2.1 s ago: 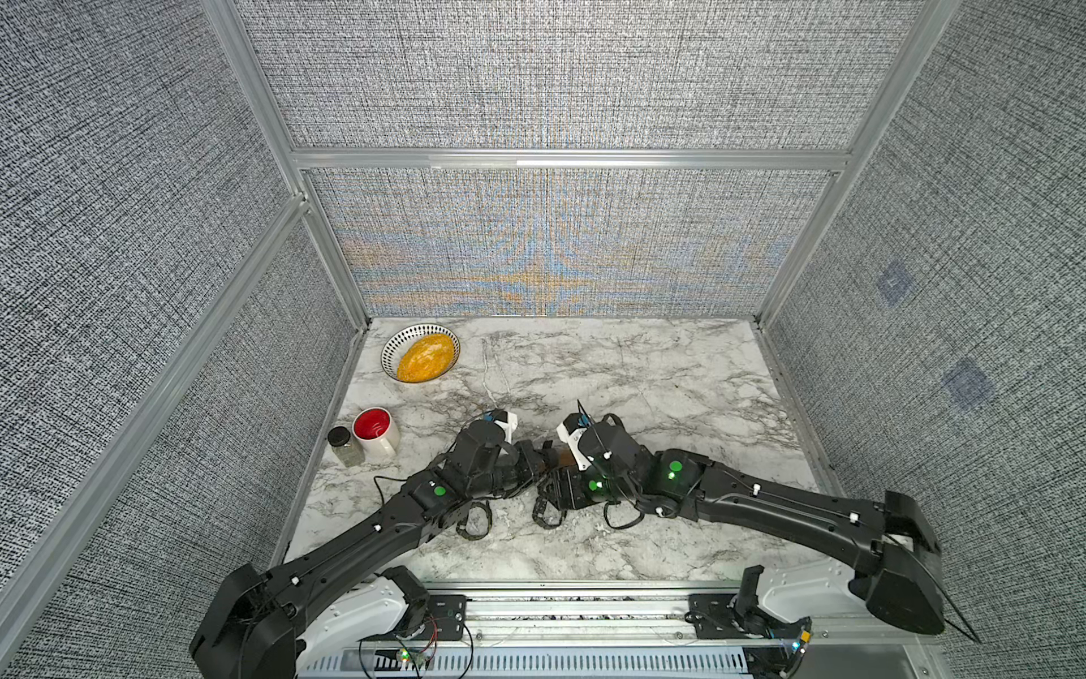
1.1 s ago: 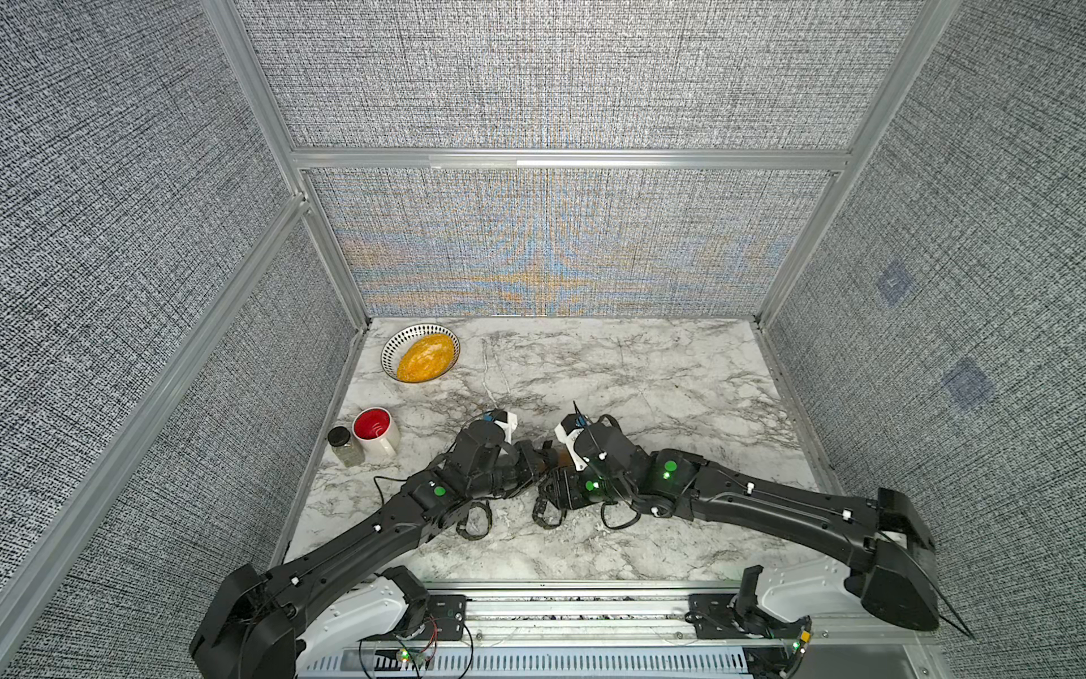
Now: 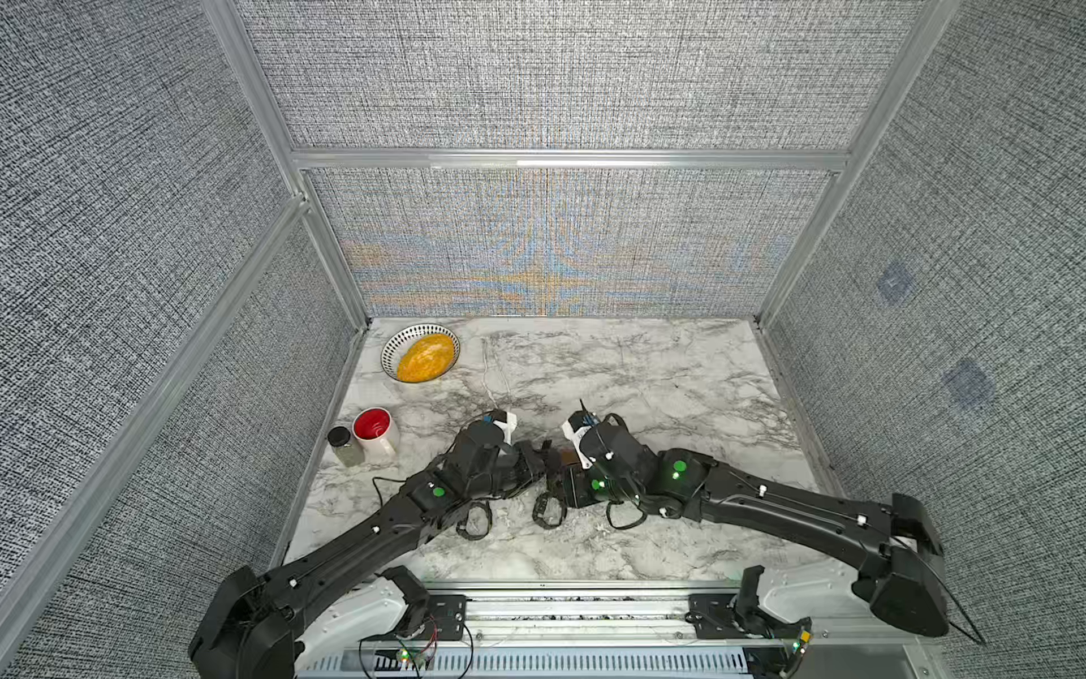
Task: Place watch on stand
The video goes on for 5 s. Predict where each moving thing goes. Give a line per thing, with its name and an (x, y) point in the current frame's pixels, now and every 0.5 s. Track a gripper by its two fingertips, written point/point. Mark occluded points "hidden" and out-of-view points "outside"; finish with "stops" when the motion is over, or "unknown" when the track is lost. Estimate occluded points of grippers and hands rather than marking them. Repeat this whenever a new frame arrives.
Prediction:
black watch with grey dial: (555, 477) (565, 457) (617, 456) (660, 463) (654, 461) (642, 458) (623, 459) (611, 460) stops
robot's left gripper: (553, 462)/(555, 461) (543, 469)/(565, 458) (516, 473)/(554, 465) (503, 475)/(544, 471) (510, 474)/(545, 468) (520, 471)/(549, 466) (527, 471)/(554, 465) (531, 470)/(557, 464) (530, 469)/(557, 463) (525, 465)/(555, 460) (488, 489)/(528, 485)
robot's right gripper: (549, 484)/(565, 480) (569, 457)/(587, 455) (643, 452)/(662, 452) (662, 463)/(681, 461) (658, 461)/(676, 460) (643, 459)/(660, 457) (622, 460)/(639, 456) (607, 462)/(624, 458) (603, 463)/(633, 456) (603, 456)/(637, 449) (588, 505)/(617, 503)

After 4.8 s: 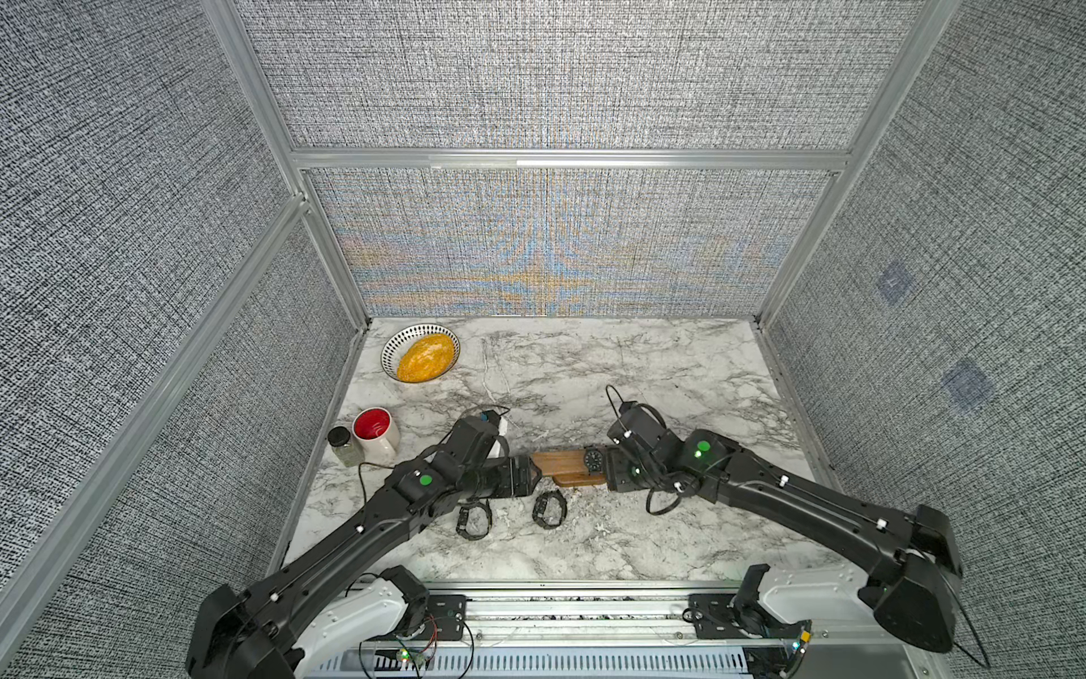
chunky black watch: (550, 509) (550, 509) (550, 509) (550, 509) (549, 507) (553, 485) (563, 467) (560, 469) (557, 469) (557, 469) (537, 474)
robot's left gripper: (503, 478)/(540, 474) (480, 493)/(519, 488) (475, 499)/(514, 493) (474, 502)/(513, 497) (479, 504)/(518, 497) (504, 491)/(539, 488) (532, 472)/(563, 471) (544, 474)/(569, 473) (549, 475)/(568, 473) (549, 475)/(566, 473) (531, 474)/(551, 472)
robot's right gripper: (604, 471)/(635, 467) (567, 520)/(596, 522) (556, 517)/(577, 520) (560, 516)/(571, 517) (564, 516)/(565, 516) (573, 482)/(576, 482) (582, 466)/(584, 466) (579, 467)/(581, 467) (573, 467)/(575, 467) (573, 466)/(574, 466) (570, 451)/(602, 452)

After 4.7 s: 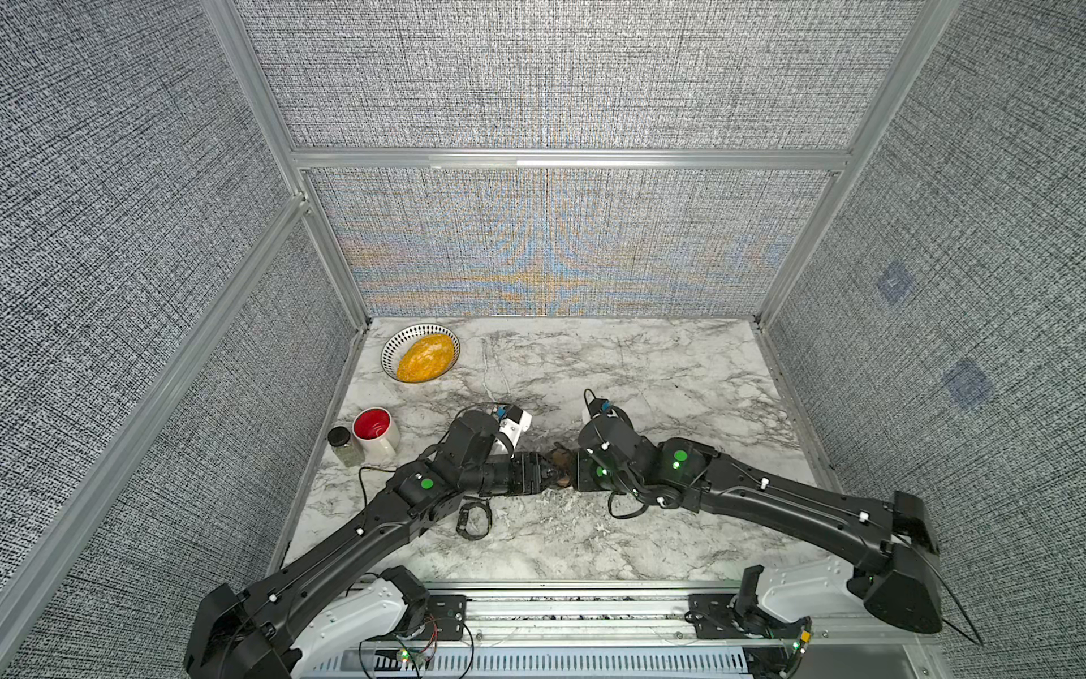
chunky black watch: (553, 470) (522, 477) (506, 479) (512, 474) (519, 469) (523, 468) (526, 469) (530, 469) (534, 469) (538, 470) (543, 474)
robot's left gripper: (546, 475)/(563, 473) (506, 481)/(528, 479) (482, 490)/(507, 488) (492, 477)/(517, 478) (499, 472)/(523, 475) (504, 471)/(528, 473) (510, 472)/(534, 474) (514, 474)/(538, 475) (521, 475)/(545, 474) (524, 474)/(550, 471) (528, 472)/(559, 468)
robot's right gripper: (565, 466)/(582, 465) (605, 438)/(638, 442) (663, 434)/(700, 441) (667, 444)/(701, 451) (663, 448)/(695, 455) (660, 454)/(687, 460) (653, 457)/(675, 461) (649, 451)/(669, 454) stops

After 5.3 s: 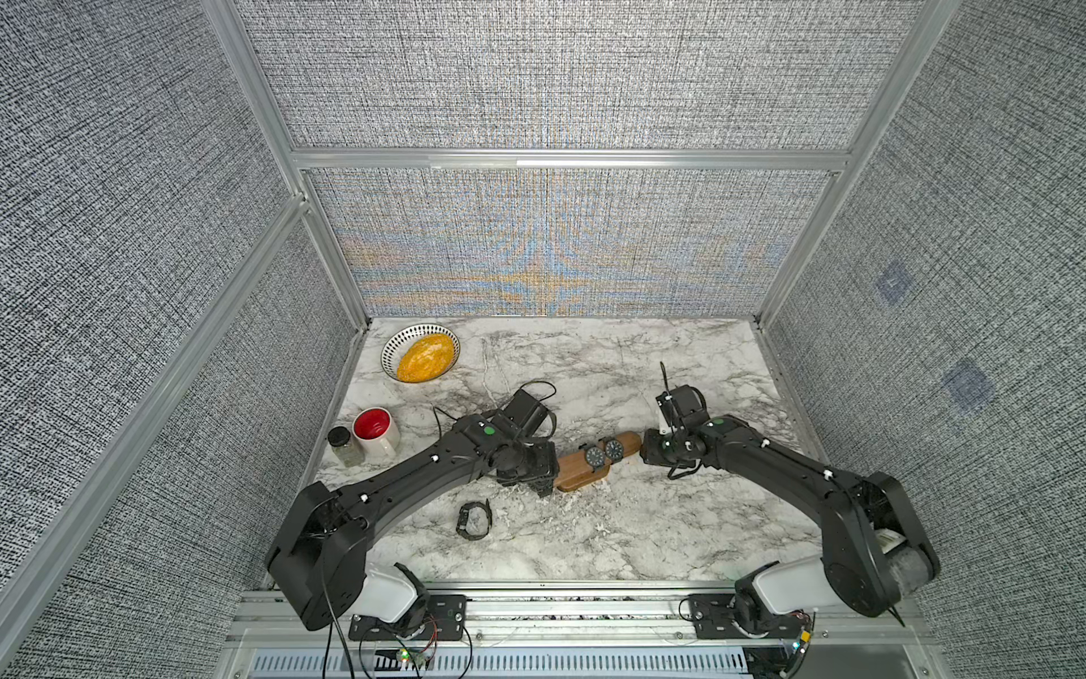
wooden watch stand: (587, 463) (587, 463) (587, 463) (580, 465) (574, 469) (573, 470) (571, 471) (565, 472) (558, 474) stops
black watch with grey dial: (594, 457) (594, 457) (594, 457) (587, 458) (581, 461) (578, 463) (576, 464) (572, 465) (565, 467) stops
black watch with grey dial: (613, 450) (613, 450) (613, 450) (608, 452) (601, 455) (598, 456) (597, 457) (594, 461) (587, 464) stops
chunky black watch: (543, 475) (543, 475) (543, 479) (536, 480) (529, 483) (526, 483) (524, 484) (521, 483) (525, 479) (536, 473) (538, 470)
robot's left gripper: (529, 475)/(558, 470) (524, 479)/(553, 472) (522, 488)/(543, 482) (530, 489)/(540, 486) (532, 485)/(543, 482) (491, 499)/(506, 497) (496, 509)/(505, 507) (503, 505)/(510, 503) (514, 494)/(519, 494) (526, 487)/(532, 486) (449, 506)/(494, 499)
robot's right gripper: (640, 453)/(658, 455) (647, 442)/(664, 444) (639, 425)/(660, 423) (631, 445)/(652, 441) (624, 449)/(645, 444) (629, 443)/(651, 438) (625, 431)/(648, 425) (620, 446)/(643, 439) (615, 458)/(638, 451) (616, 462)/(642, 456) (628, 445)/(661, 445)

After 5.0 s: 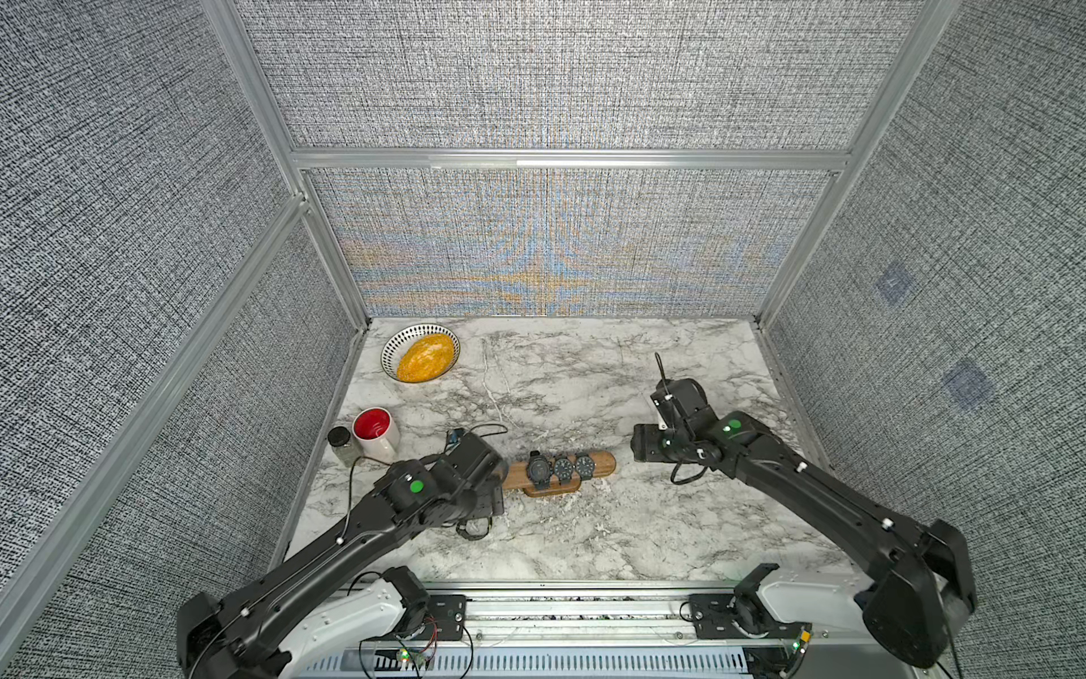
black sports watch: (475, 519) (475, 519) (475, 519) (475, 519) (475, 519) (475, 519) (473, 519) (471, 505) (505, 472) (531, 457) (535, 463)
robot's left gripper: (455, 502)/(497, 496) (427, 535)/(476, 520) (408, 525)/(449, 498) (367, 525)/(403, 498) (372, 524)/(411, 501) (374, 524)/(413, 501) (374, 525)/(413, 502) (374, 524)/(413, 502) (435, 494)/(481, 487) (501, 470)/(541, 473) (517, 475)/(545, 475)
robot's right gripper: (631, 445)/(665, 445) (568, 485)/(599, 486) (496, 517)/(526, 516) (477, 532)/(498, 529) (485, 517)/(501, 515) (482, 516)/(495, 513) (483, 517)/(492, 515) (483, 510)/(486, 510) (525, 456)/(528, 455) (548, 457)/(551, 456) (544, 461)/(547, 460)

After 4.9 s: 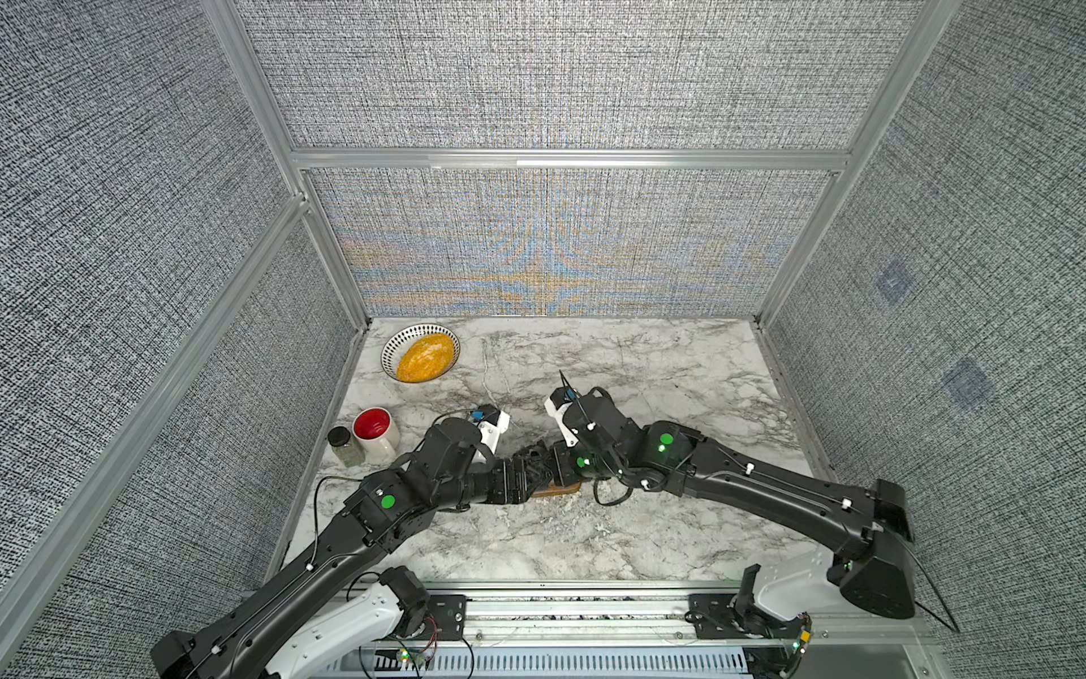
black sports watch: (535, 462) (536, 467) (536, 467) (536, 469) (535, 470) (547, 444) (568, 401) (585, 367) stops
robot's left gripper: (517, 475)/(546, 475) (519, 474)/(542, 471) (522, 473)/(542, 469) (519, 474)/(542, 468) (522, 474)/(540, 470) (511, 471)/(531, 467) (469, 496)/(477, 494) (477, 482)/(489, 479) (468, 476)/(511, 468) stops
robot's right gripper: (544, 460)/(547, 459) (546, 464)/(548, 463) (547, 465)/(549, 464) (548, 466)/(550, 465) (548, 466)/(551, 465) (544, 462)/(571, 454) (613, 439)/(641, 439) (614, 407)/(640, 408) (607, 358)/(627, 359) (595, 355)/(613, 353) (587, 357)/(600, 354)

